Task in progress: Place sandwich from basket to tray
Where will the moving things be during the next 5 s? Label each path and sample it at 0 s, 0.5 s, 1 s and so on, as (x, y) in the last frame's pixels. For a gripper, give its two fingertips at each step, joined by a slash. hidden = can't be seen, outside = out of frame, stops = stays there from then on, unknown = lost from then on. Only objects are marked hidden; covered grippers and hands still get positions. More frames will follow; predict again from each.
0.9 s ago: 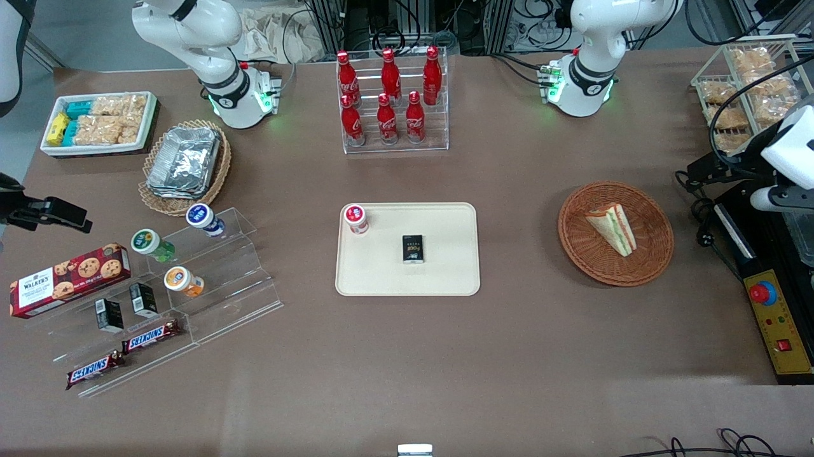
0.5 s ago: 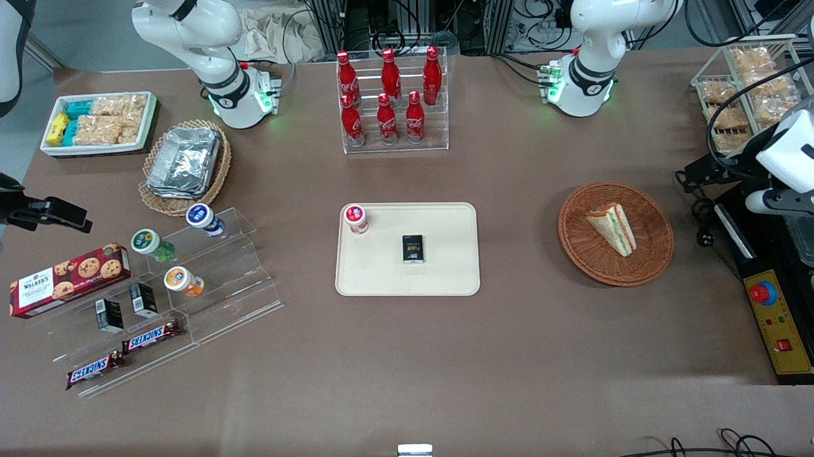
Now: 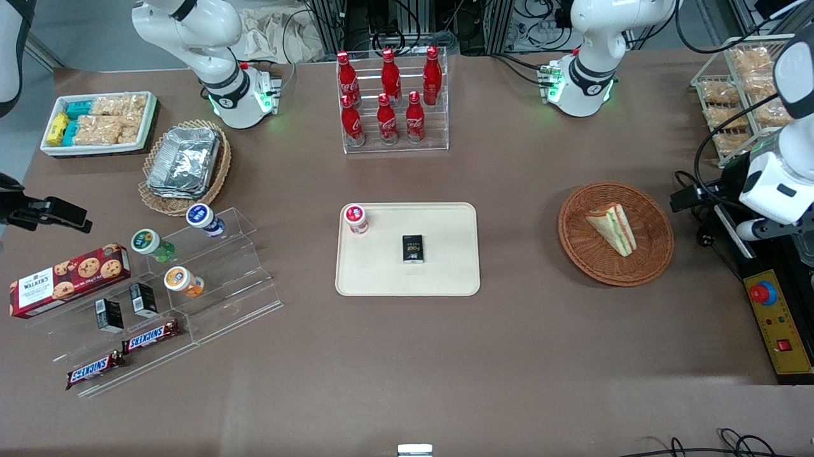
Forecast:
wrapped triangular sandwich: (613, 228) (613, 228) (613, 228) (613, 228) (613, 228) (614, 228) (636, 227) (640, 226) (607, 227) (512, 250) (462, 255)
gripper: (674, 209)/(719, 200) (659, 220)/(695, 206) (629, 233)/(656, 211) (613, 226)/(638, 206) (606, 226)/(629, 207) (603, 225)/(616, 214) (624, 220)/(631, 215) (667, 209)/(675, 206) (602, 211)/(611, 211) (501, 234)/(509, 233) (456, 239)/(463, 240)

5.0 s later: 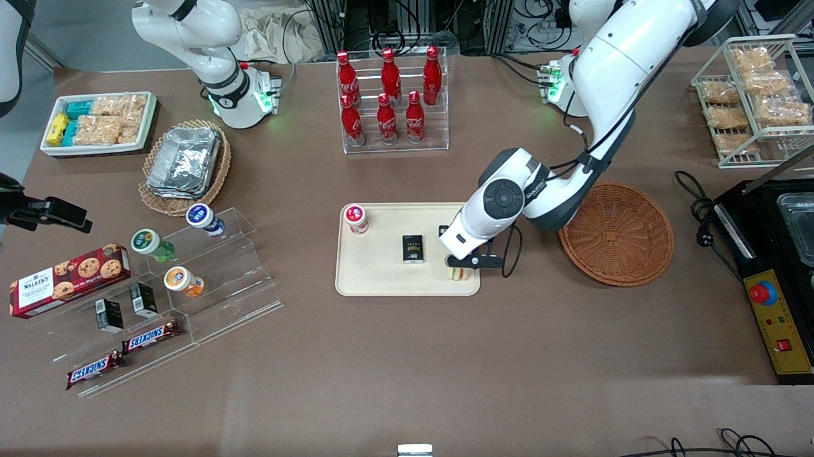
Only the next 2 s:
gripper: (455, 240)/(462, 240) (448, 243)/(464, 242) (480, 261)/(515, 247) (572, 234)/(614, 221) (682, 192)/(732, 195)

